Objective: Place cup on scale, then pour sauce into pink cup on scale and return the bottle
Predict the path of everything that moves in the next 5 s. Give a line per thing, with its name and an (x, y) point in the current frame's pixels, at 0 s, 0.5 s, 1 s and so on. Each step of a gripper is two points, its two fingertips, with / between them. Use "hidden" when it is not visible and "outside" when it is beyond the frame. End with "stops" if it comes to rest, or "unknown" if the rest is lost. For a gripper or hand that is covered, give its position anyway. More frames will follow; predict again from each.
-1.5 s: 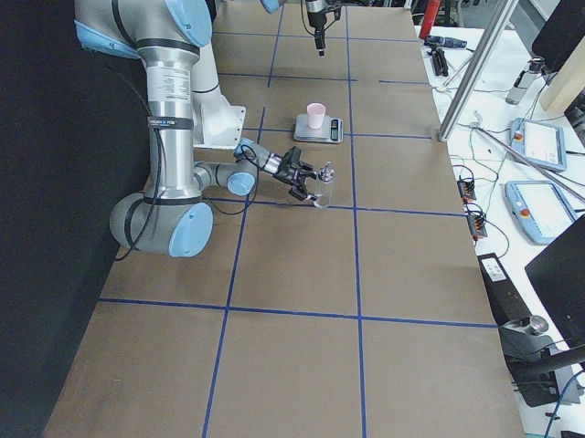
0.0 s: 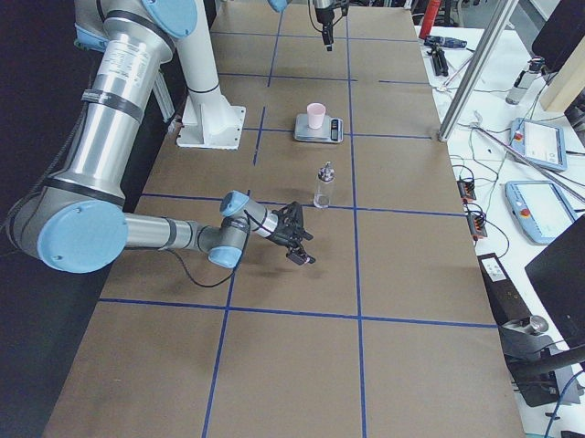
robot's left gripper: (331, 46)/(329, 53) (351, 32)/(349, 39) (370, 3)/(367, 8) outside outside outside/(336, 0) outside outside/(329, 0) stops
robot's right gripper: (312, 240)/(314, 261) (353, 259)/(360, 286) (365, 261)/(376, 292) (340, 265)/(352, 296) (334, 266)/(344, 298) (337, 262)/(348, 292) (338, 262)/(350, 292) (340, 257)/(353, 287) (342, 252)/(356, 281) stops

